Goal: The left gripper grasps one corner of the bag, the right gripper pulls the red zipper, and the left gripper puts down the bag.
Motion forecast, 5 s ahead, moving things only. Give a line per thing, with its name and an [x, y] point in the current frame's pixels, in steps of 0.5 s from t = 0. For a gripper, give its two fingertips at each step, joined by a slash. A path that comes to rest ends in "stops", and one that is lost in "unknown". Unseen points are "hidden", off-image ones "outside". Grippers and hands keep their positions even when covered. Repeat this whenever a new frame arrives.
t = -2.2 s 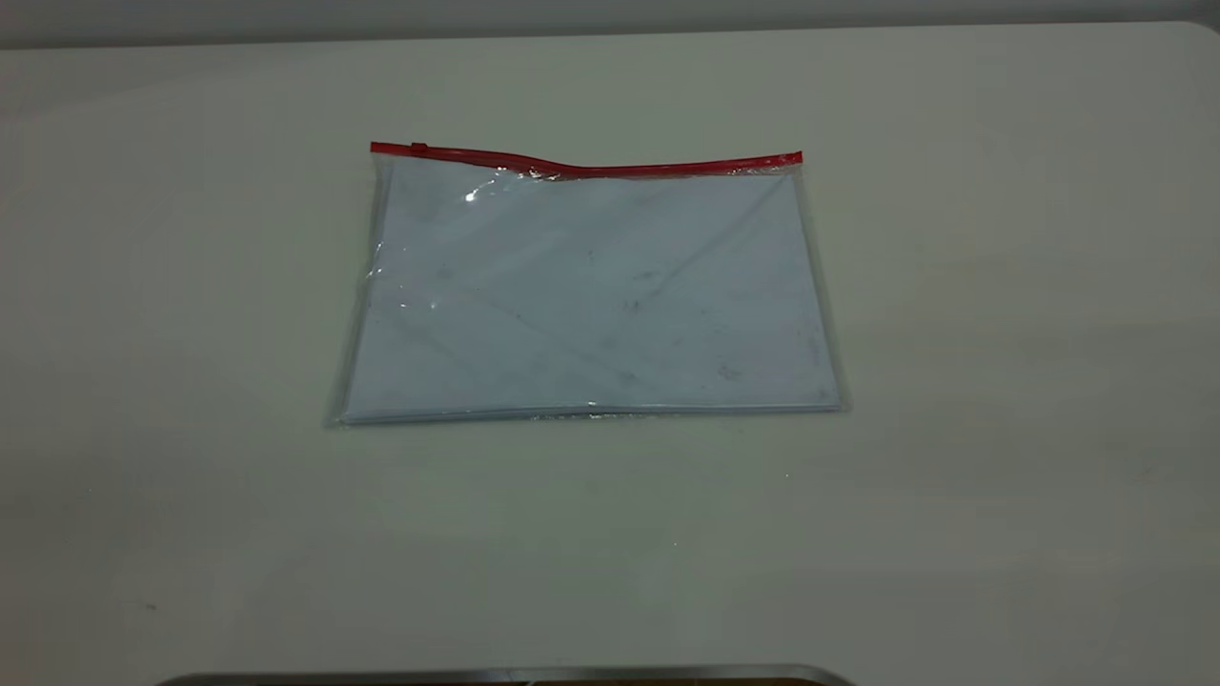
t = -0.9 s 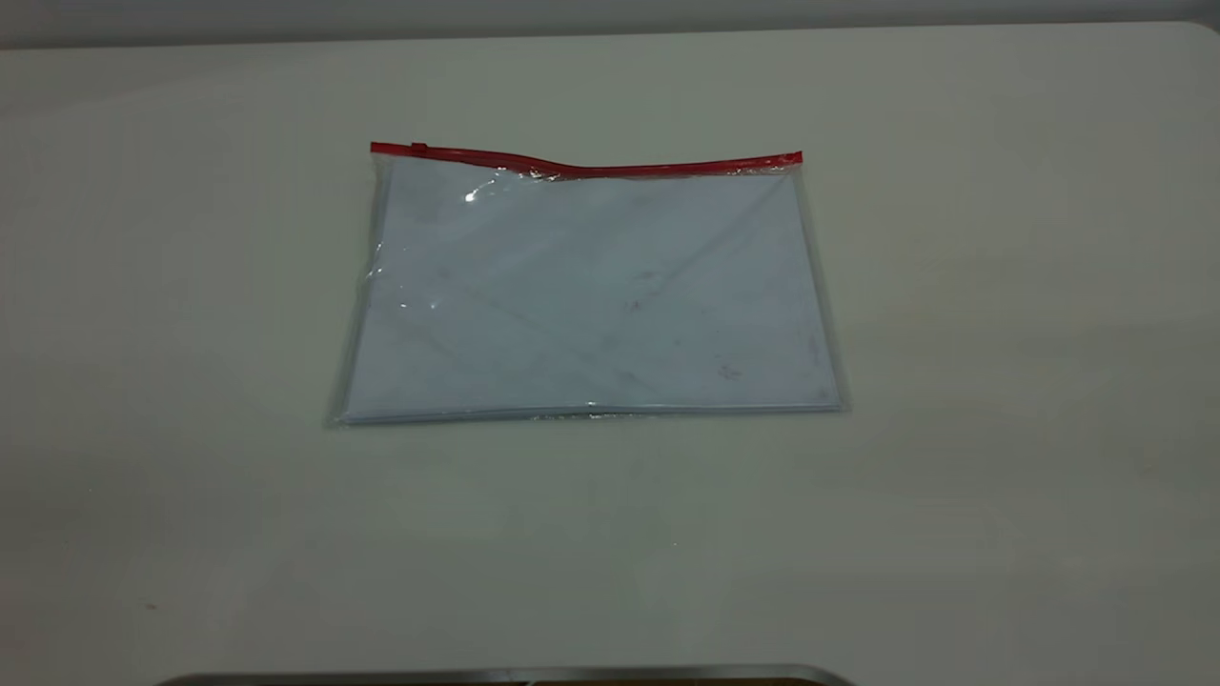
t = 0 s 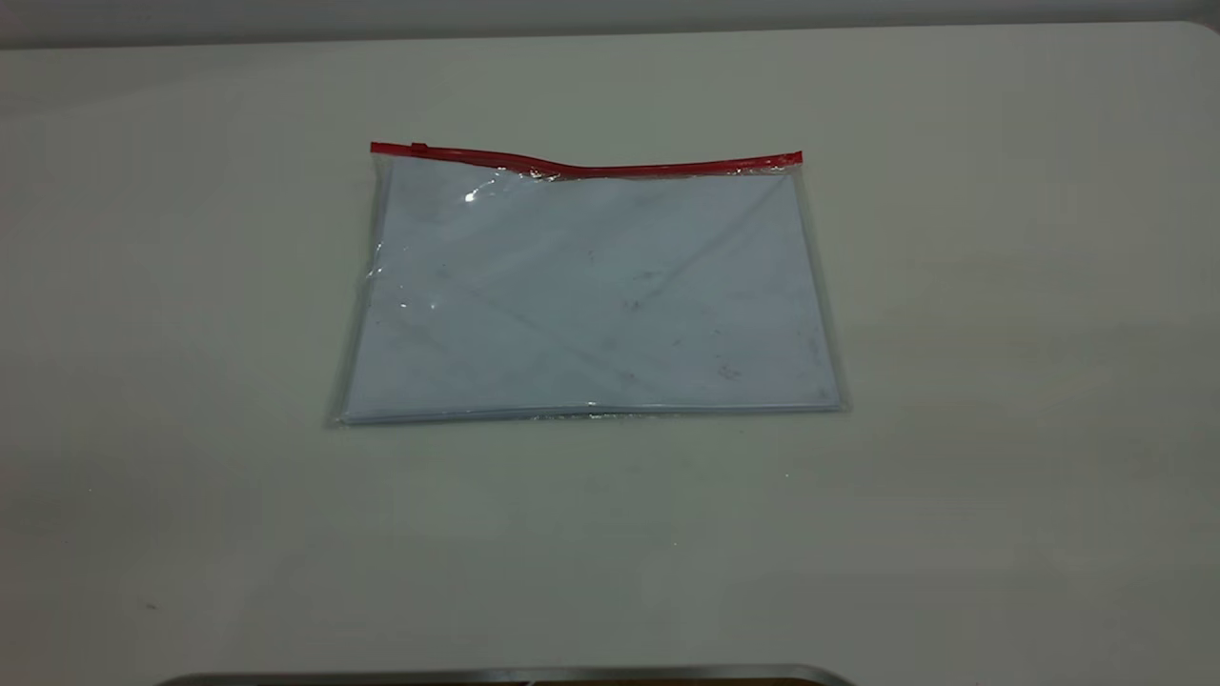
clear plastic bag with red zipper: [587, 288] [587, 288] [587, 288] [587, 288] [587, 288] [587, 288] [587, 288] [587, 288] [587, 287] [583, 282] [560, 276]
robot's left gripper: outside outside outside outside [166, 5]/outside [262, 134]/[314, 121] [337, 185]/[379, 170] [364, 196]/[405, 173] [409, 201]/[449, 180] [433, 200]/[440, 197] [436, 141]/[438, 143]

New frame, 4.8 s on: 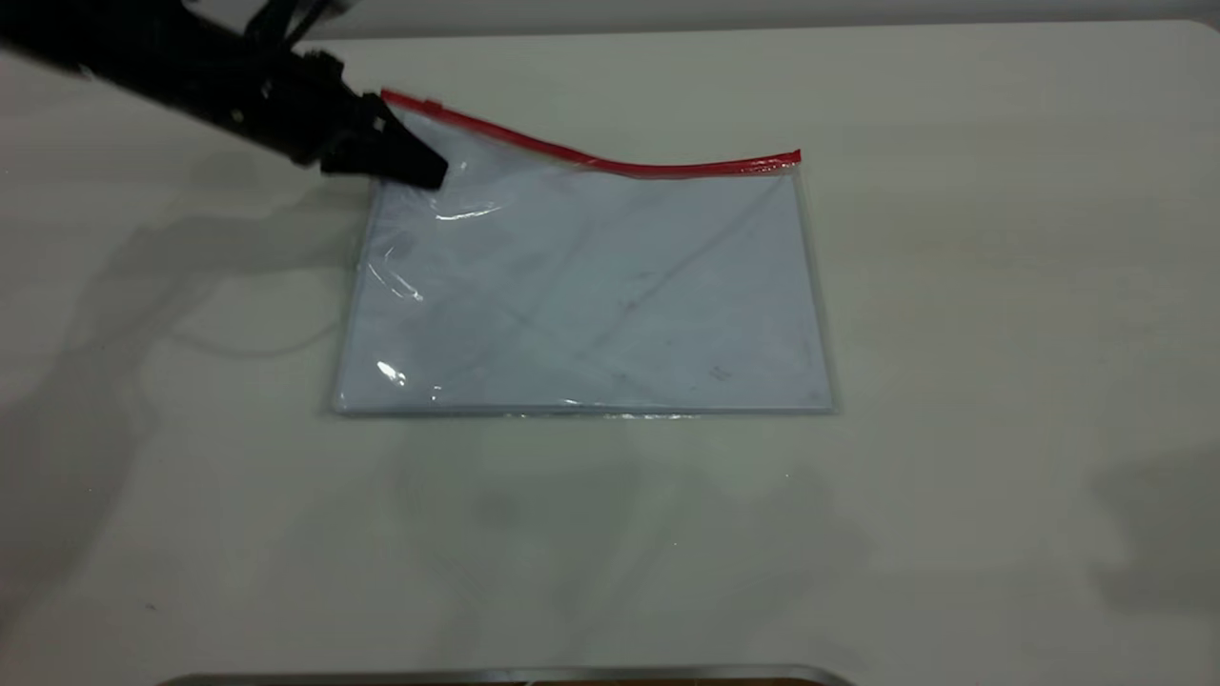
clear plastic bag with red zipper: [579, 278] [530, 273] [591, 311] [645, 353] [693, 357] [729, 336] [755, 327] [769, 323] [774, 322] stops
robot's left gripper: [437, 173]/[440, 173] [422, 94]/[422, 96] [526, 112]/[524, 115] [615, 142]/[612, 146] [644, 129]/[642, 133] [673, 100]/[671, 104] [703, 102]/[701, 106] [712, 94]/[712, 98] [717, 93]/[716, 96] stops
robot's right gripper: outside [1206, 47]/outside [920, 26]/[971, 2] [765, 69]/[806, 51] [733, 63]/[775, 49] [713, 18]/[756, 11] [714, 8]/[752, 4] [722, 13]/[758, 8] [733, 12]/[751, 9] [743, 13]/[747, 13] [747, 39]/[749, 38]

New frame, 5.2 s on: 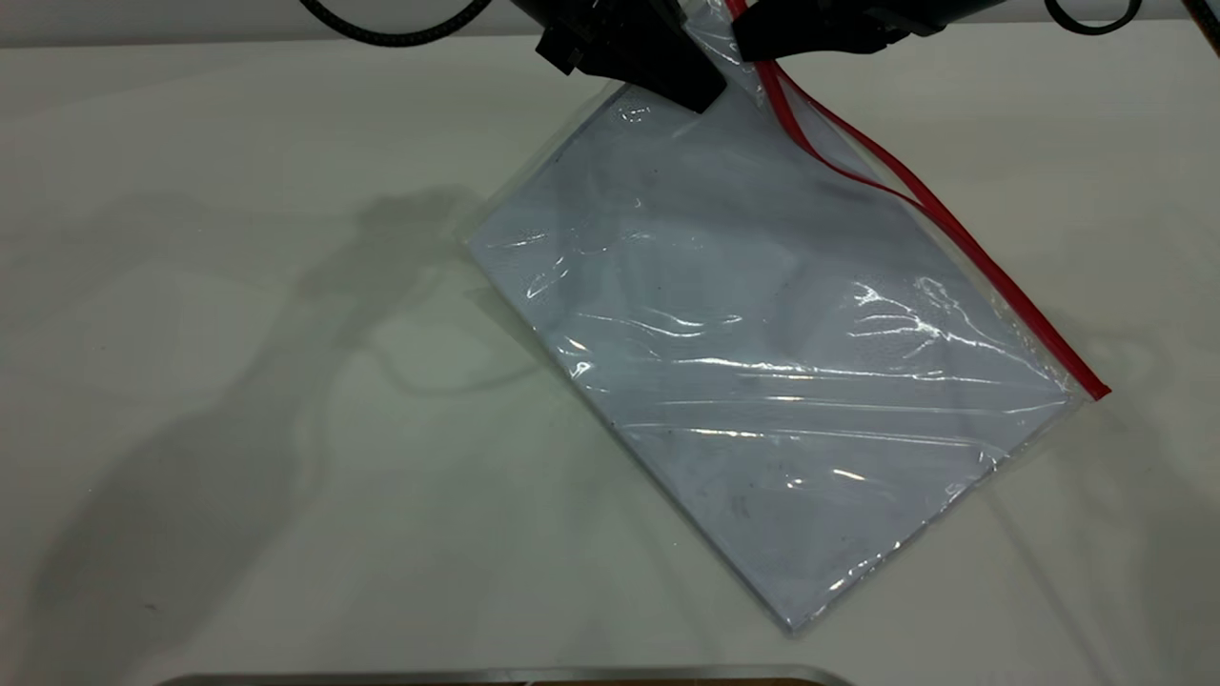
clear plastic bag with red zipper: [780, 316] [771, 312] [736, 309] [695, 318] [683, 312] [671, 306] [665, 294] [666, 274] [664, 255] [650, 249] [638, 253]
robot's left gripper: [723, 89]/[722, 93] [726, 93]/[726, 97] [713, 83]/[713, 87] [705, 96]/[705, 99] [707, 90]/[707, 94] [702, 97]/[701, 100] [686, 77]/[686, 80] [663, 61]/[663, 64] [639, 48]/[639, 50] [599, 40]/[599, 42] [576, 52]/[576, 55]
robot's right gripper: [749, 45]/[752, 44] [764, 65]/[767, 64] [775, 95]/[778, 93] [777, 139]/[781, 137] [784, 142]/[789, 140] [785, 183]/[791, 181] [816, 213]/[822, 209] [841, 215]/[848, 211] [853, 215]/[860, 211] [900, 279]/[908, 274] [942, 325]/[950, 319]

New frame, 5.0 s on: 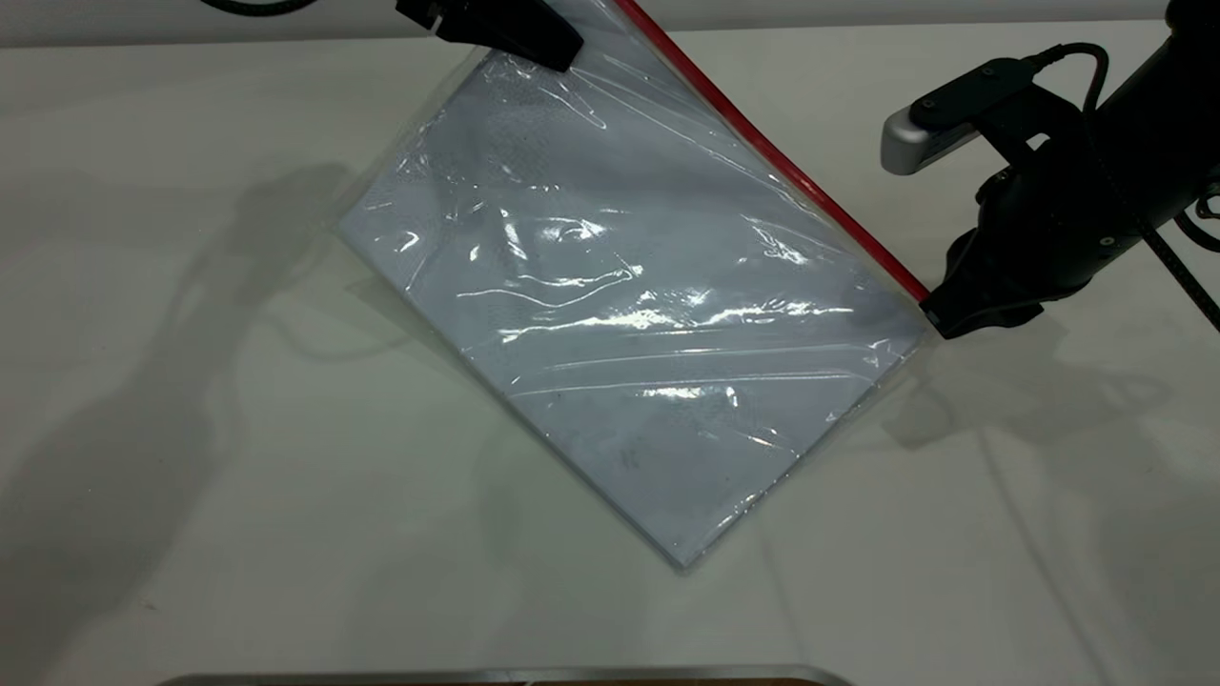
clear plastic bag with red zipper: [637, 253] [631, 277] [644, 320] stops
robot's left gripper: [576, 51]/[576, 54] [584, 66]/[583, 77] outside/[549, 10] outside outside outside outside outside outside outside outside
robot's right gripper: [942, 325]/[950, 319] [922, 334]/[961, 309] [926, 183]/[992, 149] outside outside outside outside outside outside stops

